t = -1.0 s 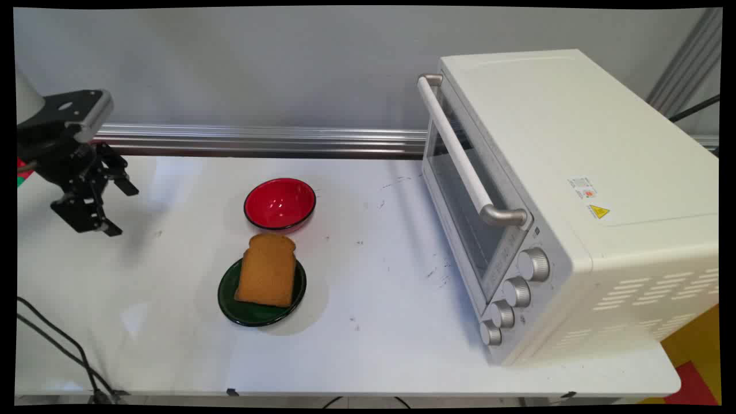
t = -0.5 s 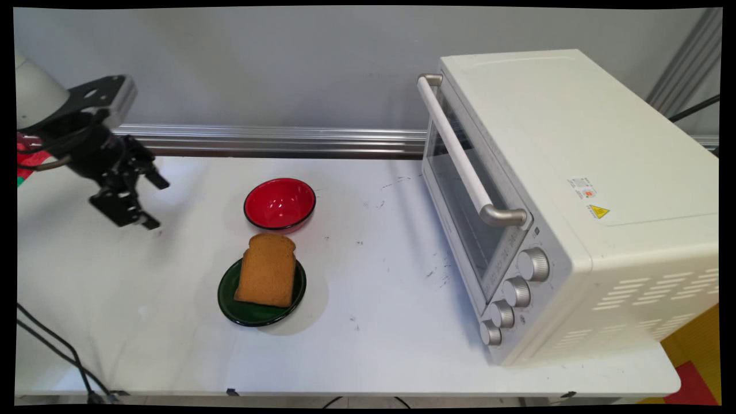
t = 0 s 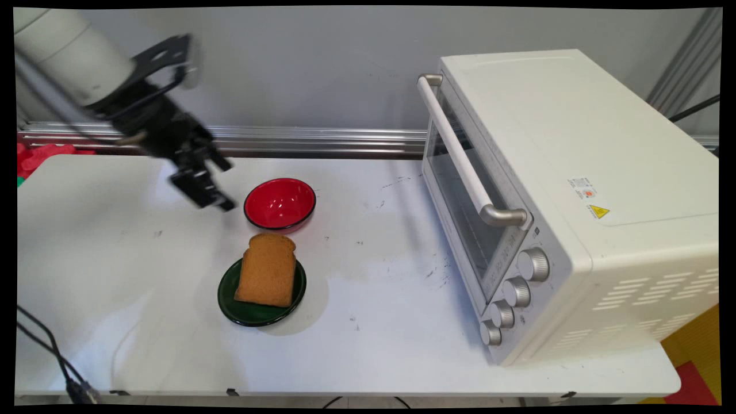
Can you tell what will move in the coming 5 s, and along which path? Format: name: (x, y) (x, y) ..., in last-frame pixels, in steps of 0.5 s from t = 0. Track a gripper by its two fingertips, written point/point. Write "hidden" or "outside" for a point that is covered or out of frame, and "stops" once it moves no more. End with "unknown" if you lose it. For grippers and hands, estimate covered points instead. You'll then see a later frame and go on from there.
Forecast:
white toaster oven door with handle: (466, 183) (466, 183) (466, 183) (466, 183) (466, 183) (466, 183) (464, 184) (458, 186) (444, 191) (429, 196) (415, 202)
black robot gripper: (228, 167)/(231, 207) (330, 137)/(345, 172) (424, 113)/(440, 143) (472, 107)/(486, 131) (474, 113)/(481, 126) (469, 123)/(473, 127) (458, 130)/(462, 134) (447, 142)/(450, 147) (423, 153)/(426, 157) (402, 160)/(404, 164) (379, 175)/(381, 179)

